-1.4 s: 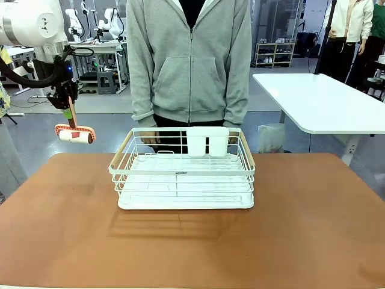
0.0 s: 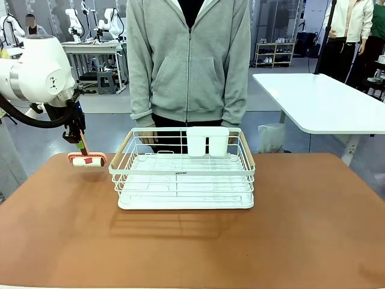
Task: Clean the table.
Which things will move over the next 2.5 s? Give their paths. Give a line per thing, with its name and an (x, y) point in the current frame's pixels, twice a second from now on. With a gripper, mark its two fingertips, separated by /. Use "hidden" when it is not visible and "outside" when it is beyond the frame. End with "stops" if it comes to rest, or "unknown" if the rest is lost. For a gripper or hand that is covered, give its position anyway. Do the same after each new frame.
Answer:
pink lint roller: (86, 156) (87, 161) (87, 166) (86, 174) stops
robot's left gripper: (83, 144)/(81, 147) (84, 151)/(82, 155) (86, 144)/(79, 159) (78, 142)/(68, 159) (75, 142)/(63, 159) (76, 142)/(64, 159)

